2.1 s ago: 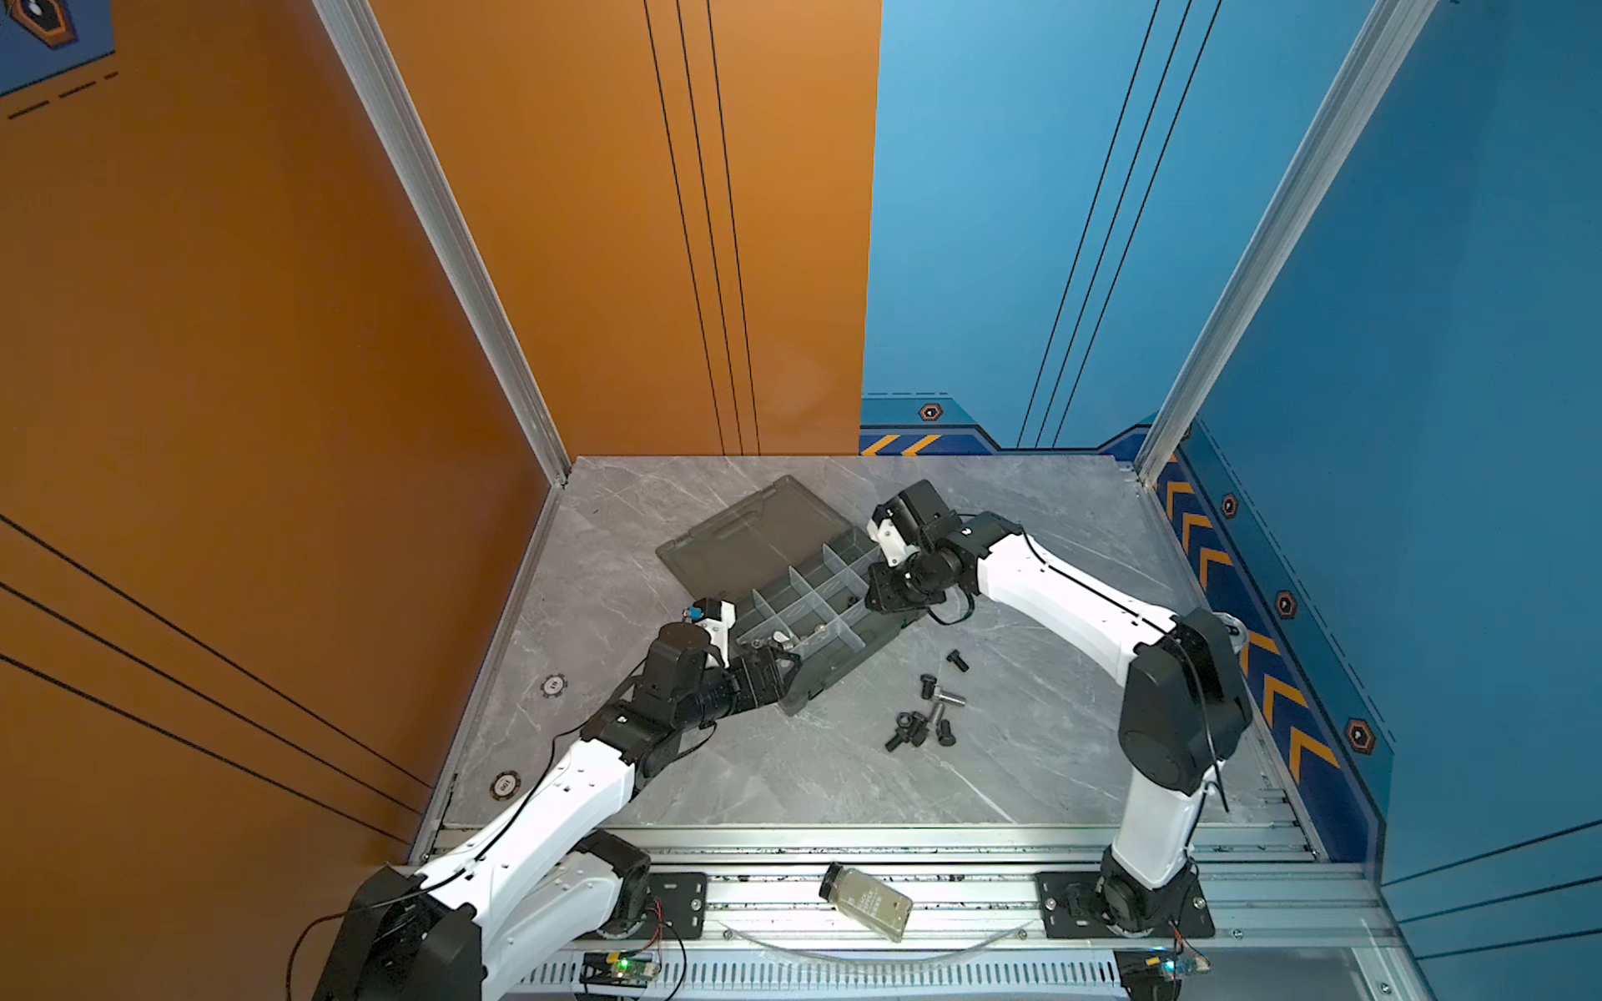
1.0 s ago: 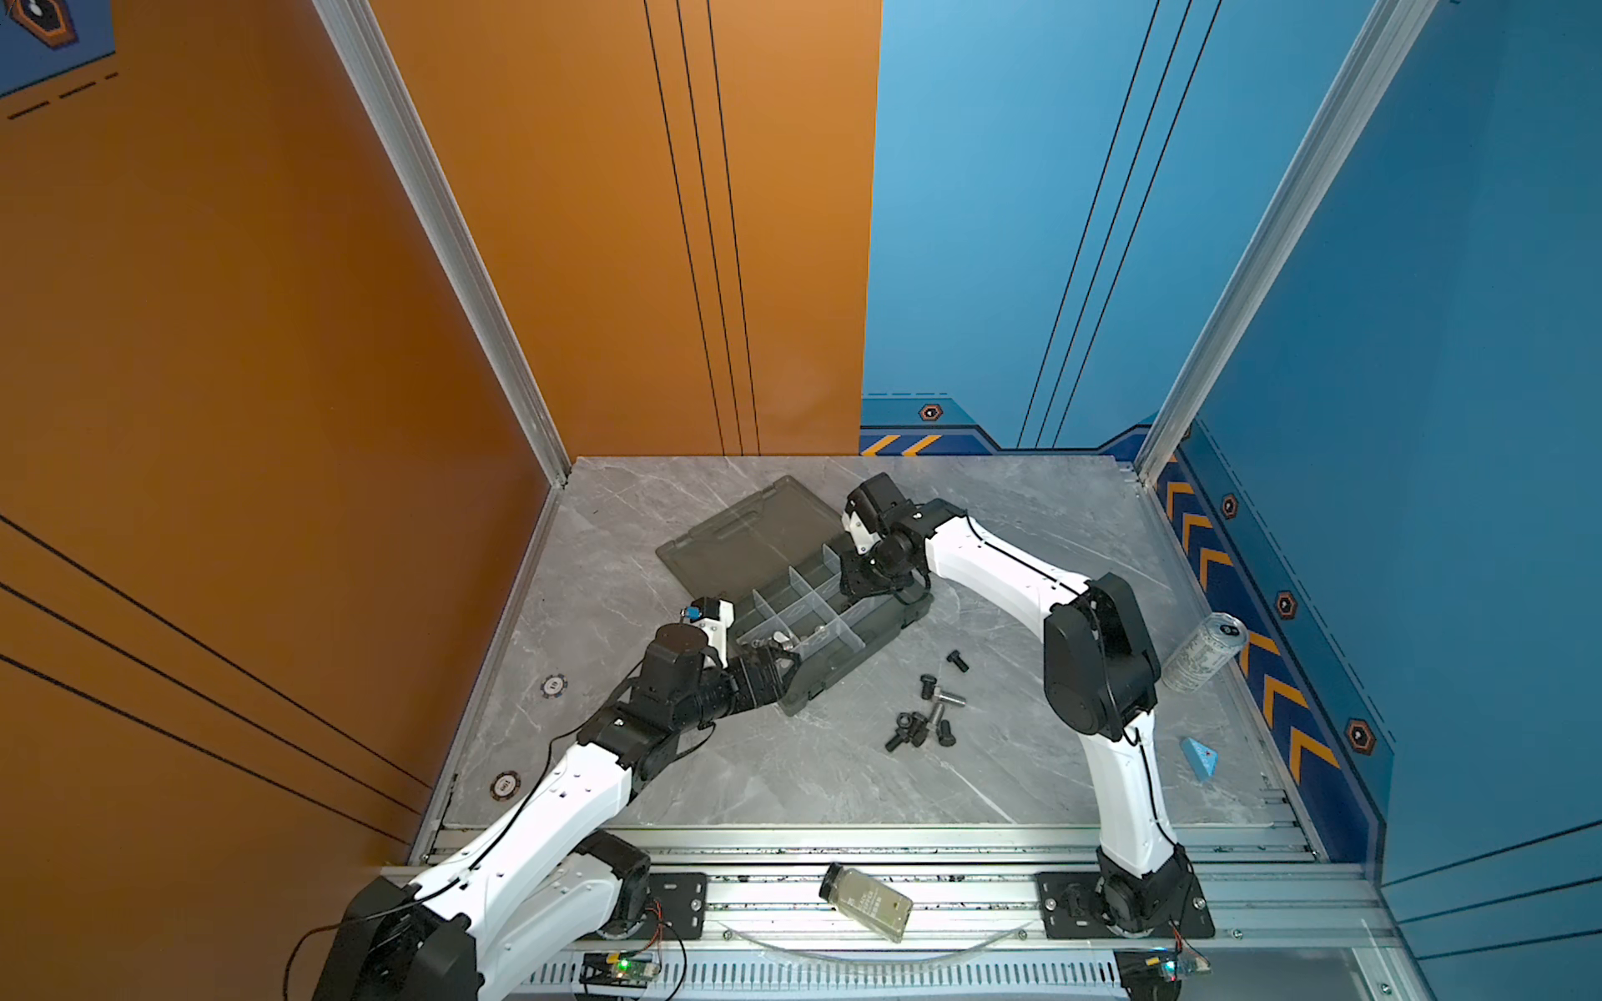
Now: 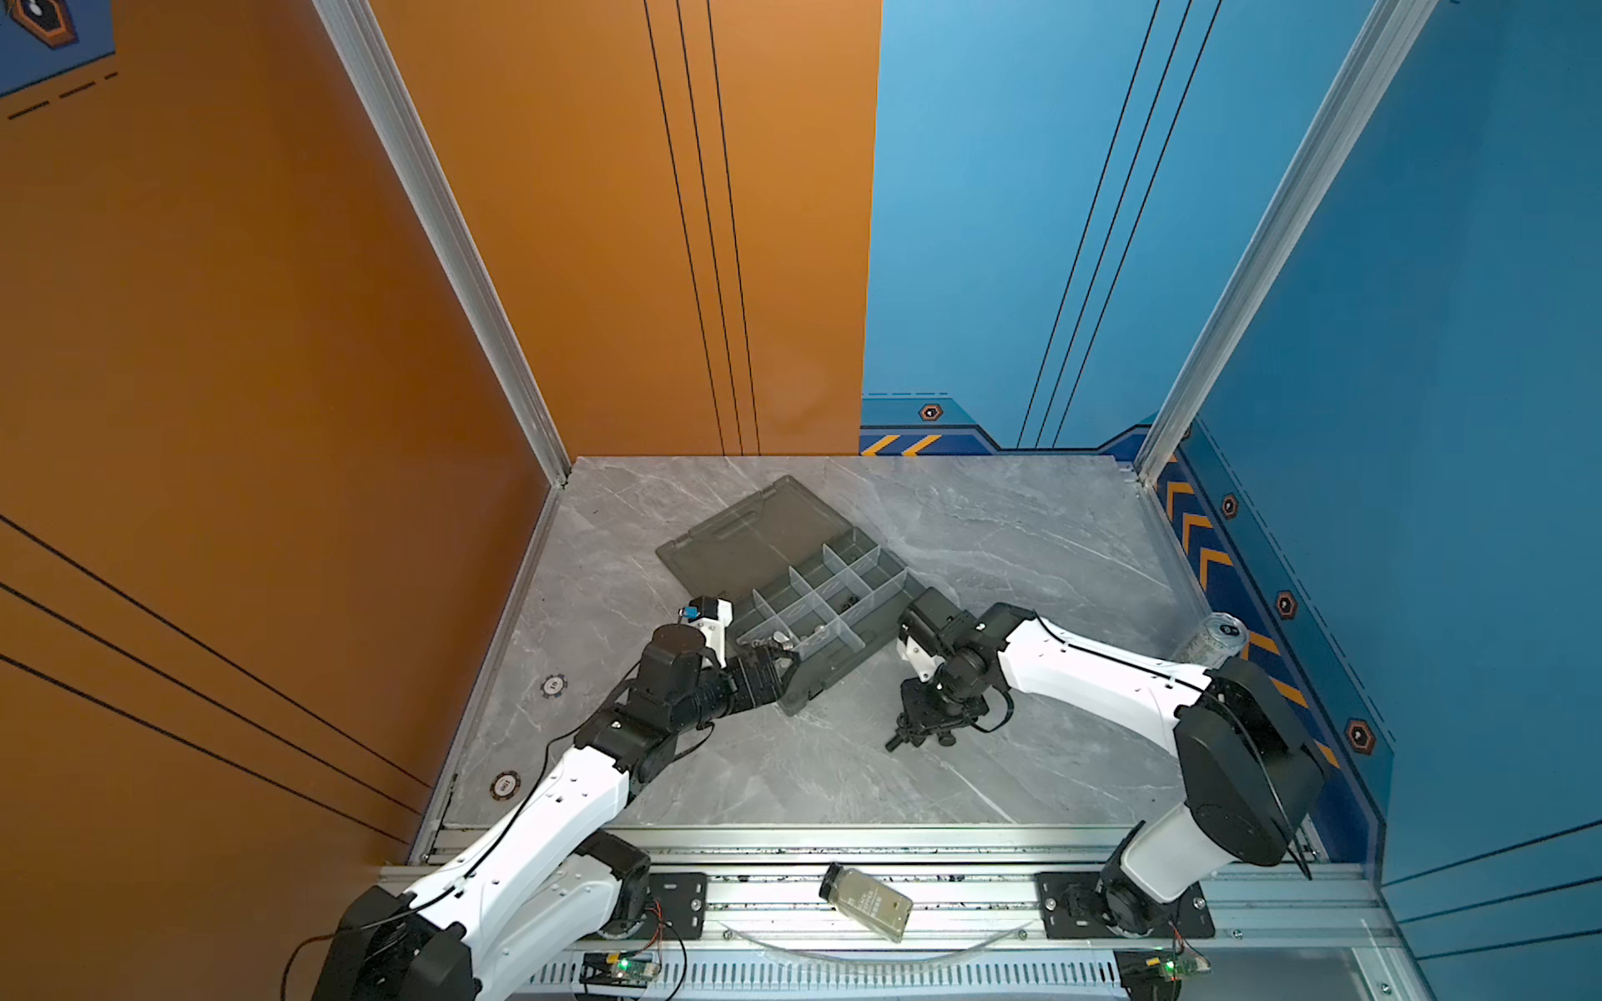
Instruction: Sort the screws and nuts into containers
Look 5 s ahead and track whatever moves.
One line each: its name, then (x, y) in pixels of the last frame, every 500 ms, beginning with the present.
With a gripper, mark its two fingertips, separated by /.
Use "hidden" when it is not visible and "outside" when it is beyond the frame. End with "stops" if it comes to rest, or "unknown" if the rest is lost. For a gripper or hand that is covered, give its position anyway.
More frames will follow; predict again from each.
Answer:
robot's right gripper: (908, 730)/(931, 725) (905, 742)/(928, 737) (905, 741)/(928, 736) (906, 746)/(928, 741) (905, 747)/(928, 741) (906, 750)/(929, 740) (908, 750)/(930, 737) (903, 752)/(921, 738) (908, 748)/(920, 738) (912, 747)/(921, 740) (903, 703)/(913, 696)

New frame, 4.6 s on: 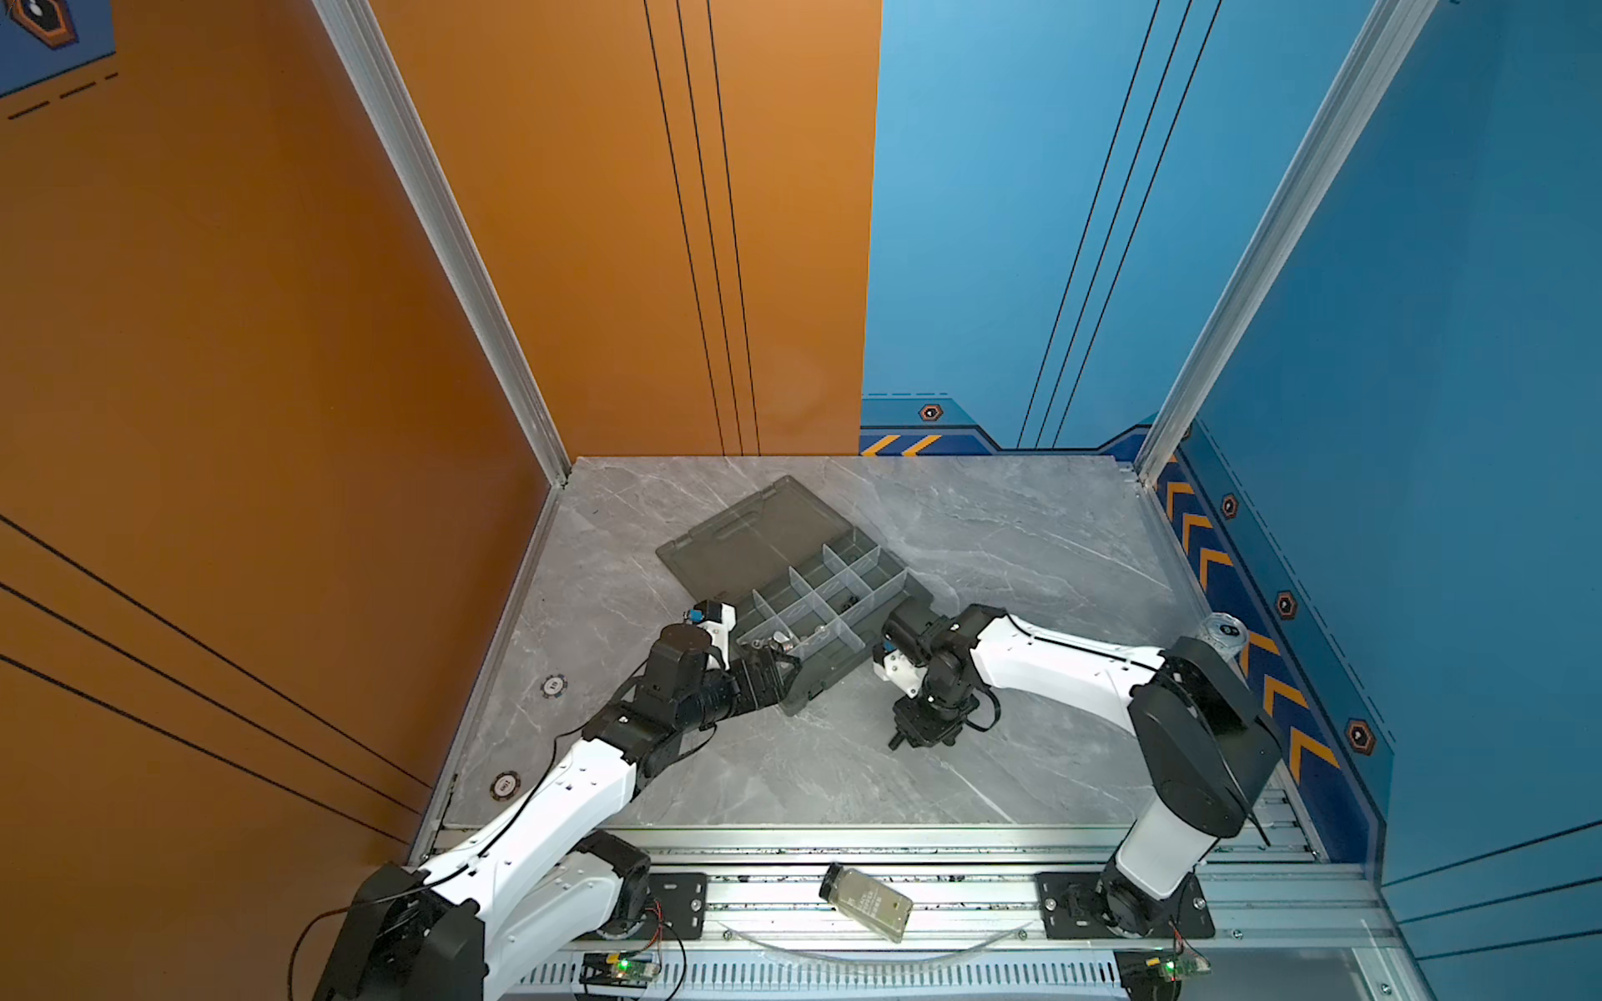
robot's right gripper: (914, 742)/(924, 735) (892, 678)/(901, 672) (857, 600)/(867, 596) (840, 590)/(851, 587) (837, 590)/(857, 585) (878, 628)/(900, 620) (888, 695)/(910, 685) (884, 714)/(905, 704) (889, 722)/(910, 712) stops

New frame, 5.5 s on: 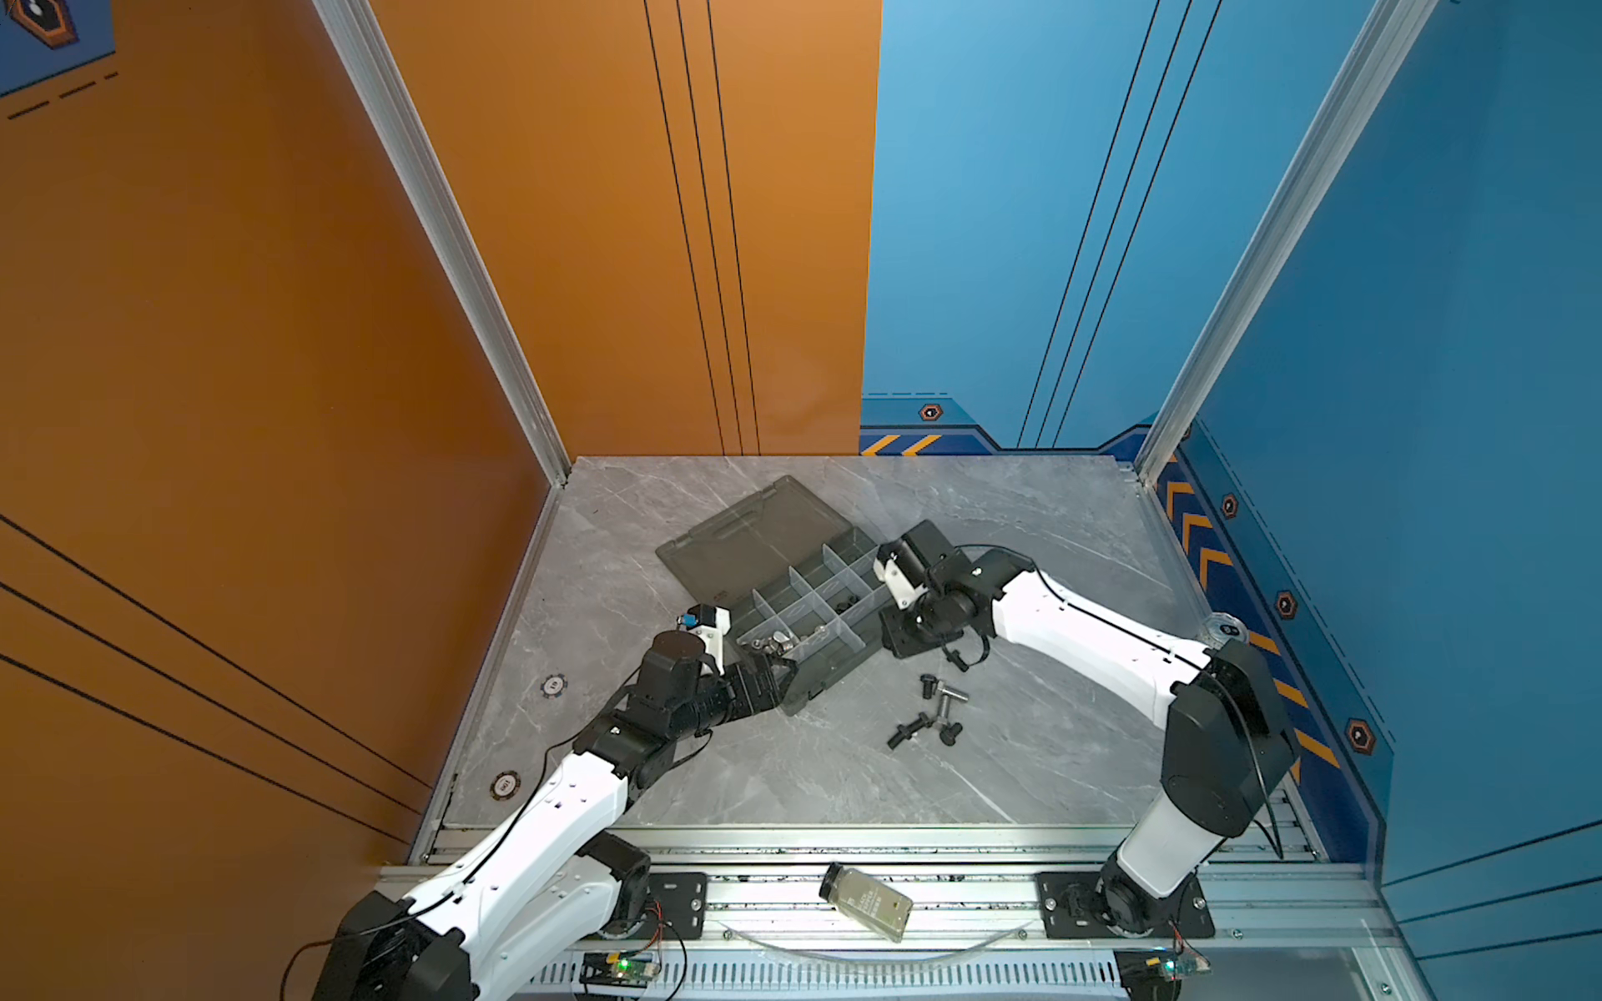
robot's left gripper: (750, 681)/(796, 667) (750, 682)/(796, 667) (750, 682)/(796, 667) (750, 682)/(796, 667) (750, 682)/(795, 667) (749, 682)/(795, 667) (748, 682)/(794, 667) (748, 684)/(793, 669) (747, 685)/(793, 669) (783, 684)/(834, 686) (835, 683)/(890, 708)
robot's right gripper: (887, 642)/(897, 639) (853, 570)/(863, 568) (845, 583)/(854, 581) (835, 587)/(855, 582) (854, 595)/(878, 589) (902, 682)/(927, 671) (892, 741)/(914, 727) (886, 770)/(908, 755) (878, 765)/(900, 750) (891, 740)/(913, 726) (948, 691)/(973, 688)

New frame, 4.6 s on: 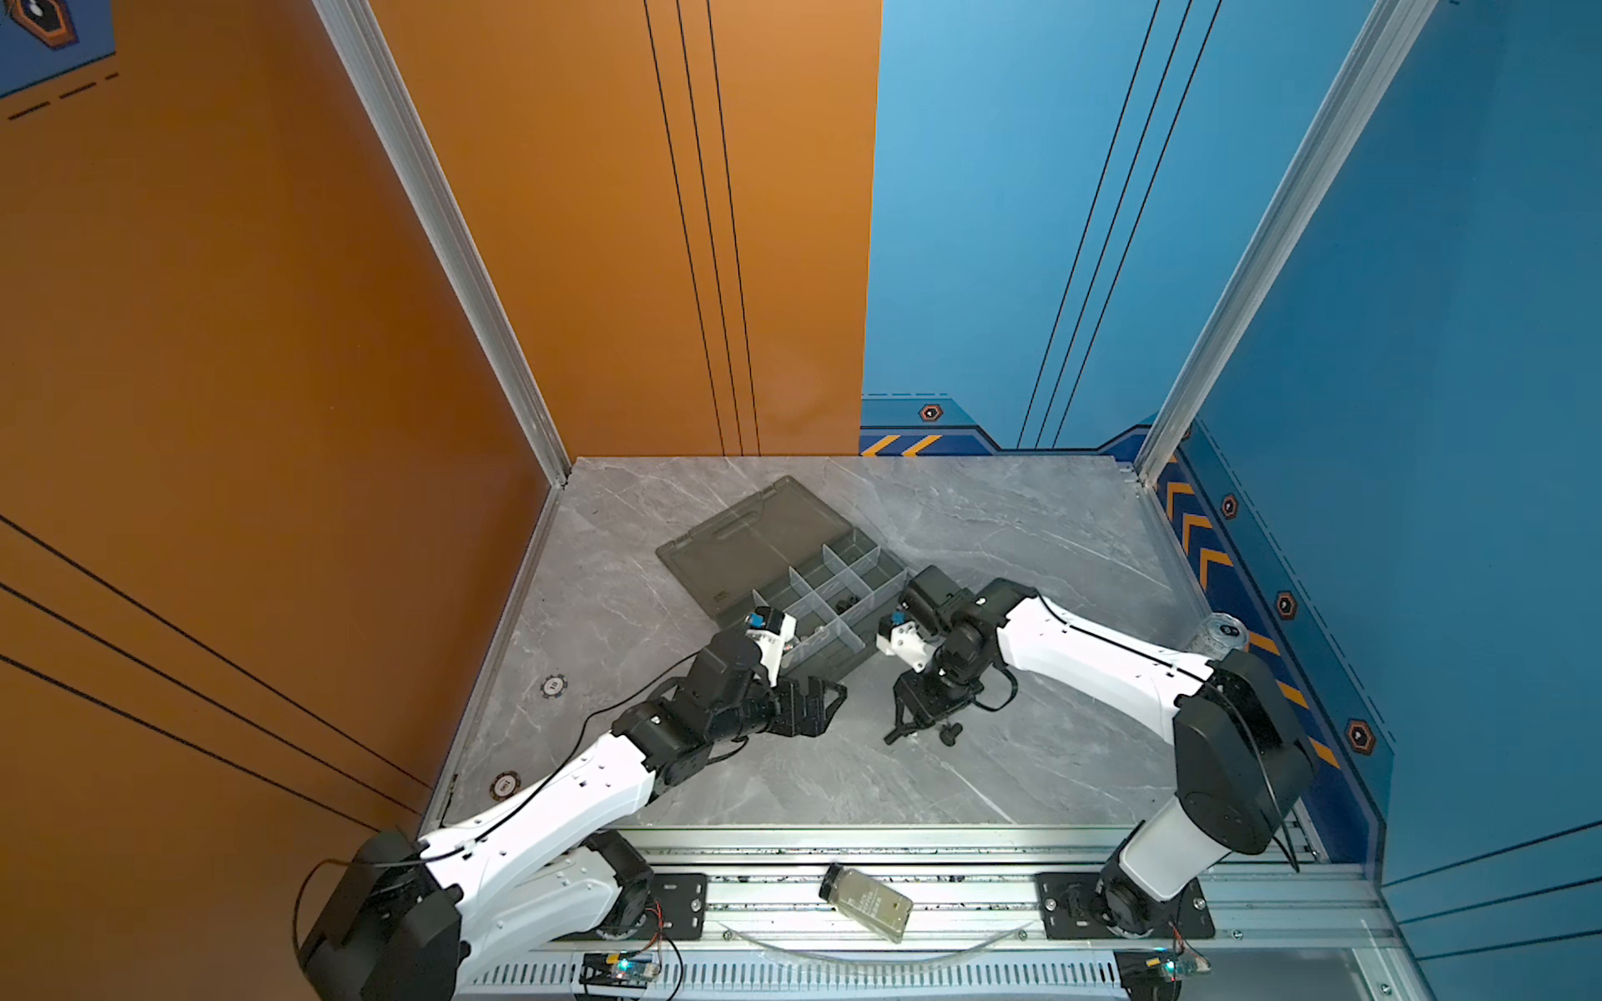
robot's left gripper: (794, 685)/(845, 693) (846, 685)/(899, 714) (884, 699)/(920, 723) (887, 719)/(915, 740) (891, 722)/(912, 738) (898, 724)/(909, 733) (884, 680)/(897, 688) (807, 644)/(819, 649) (805, 643)/(817, 648) (809, 645)/(821, 650) (803, 644)/(830, 655)
robot's right gripper: (900, 727)/(923, 714) (960, 683)/(987, 683) (983, 673)/(1010, 678) stops

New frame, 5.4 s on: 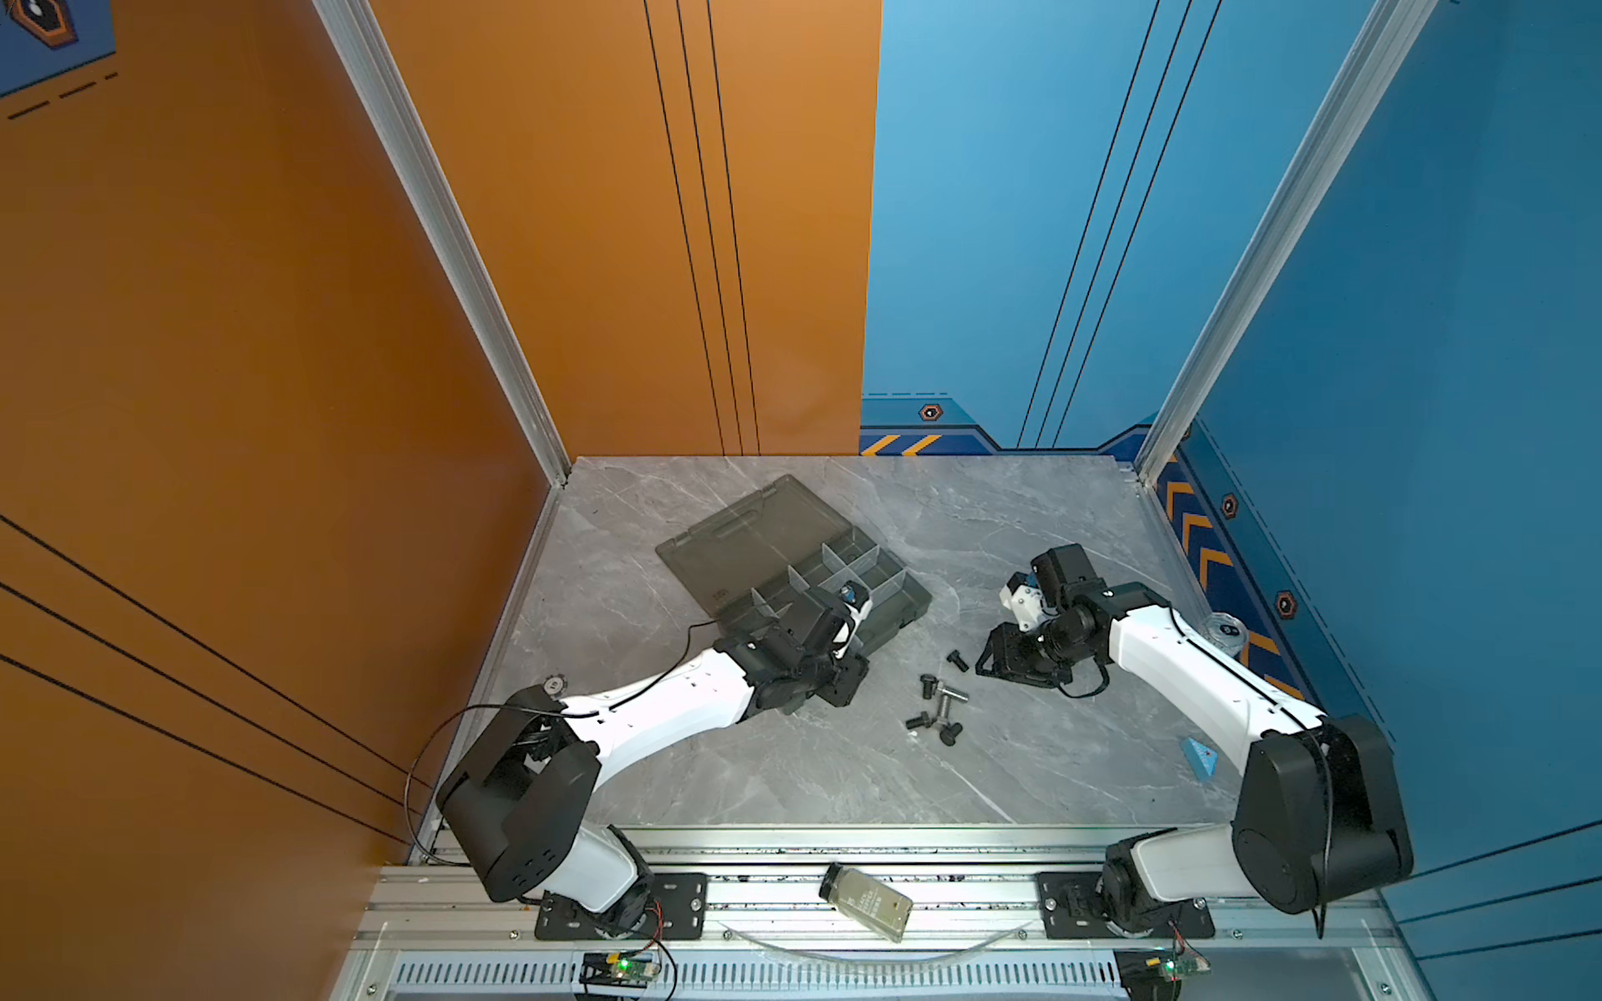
robot's left gripper: (834, 652)/(865, 672) (892, 686)/(921, 712) (918, 690)/(946, 722) (916, 701)/(942, 729) (913, 709)/(935, 734) (920, 708)/(938, 727) (924, 712)/(934, 723) (907, 714)/(917, 725) (855, 639)/(868, 648) (814, 630)/(827, 636) (814, 631)/(842, 645)

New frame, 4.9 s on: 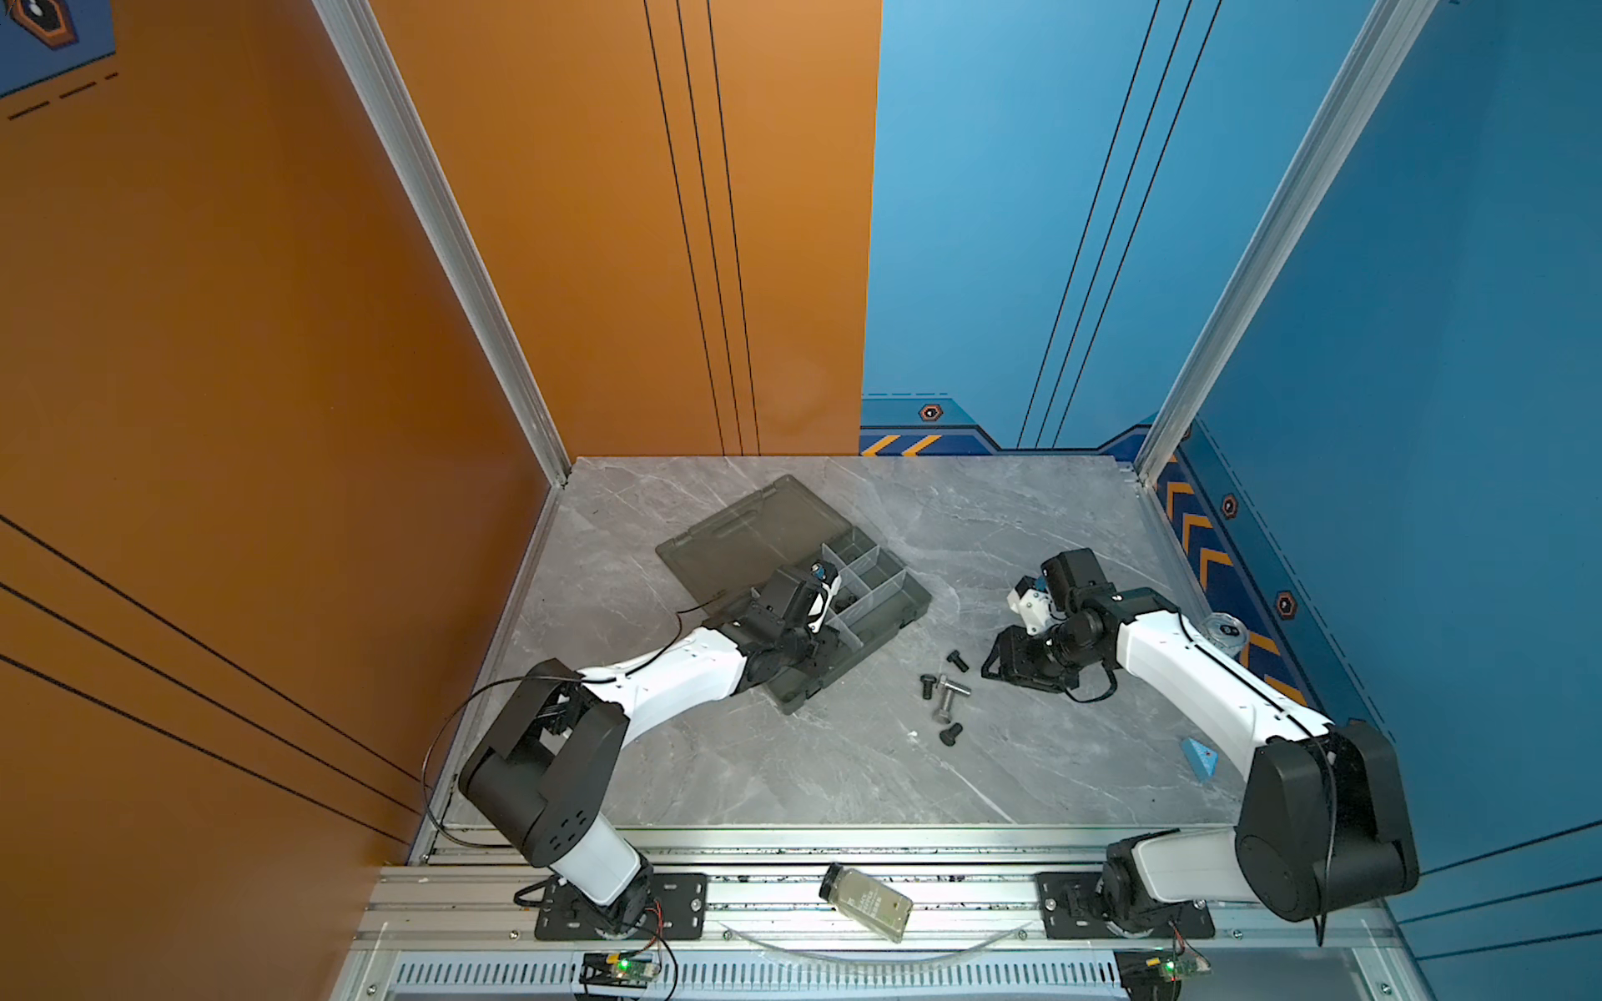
robot's left gripper: (811, 632)/(836, 643) (848, 641)/(883, 662) (863, 667)/(911, 685) (885, 675)/(933, 692) (896, 681)/(943, 701) (897, 686)/(928, 699) (902, 680)/(932, 692) (913, 677)/(924, 681) (908, 682)/(915, 685) (866, 638)/(874, 641) (808, 656)/(815, 658)

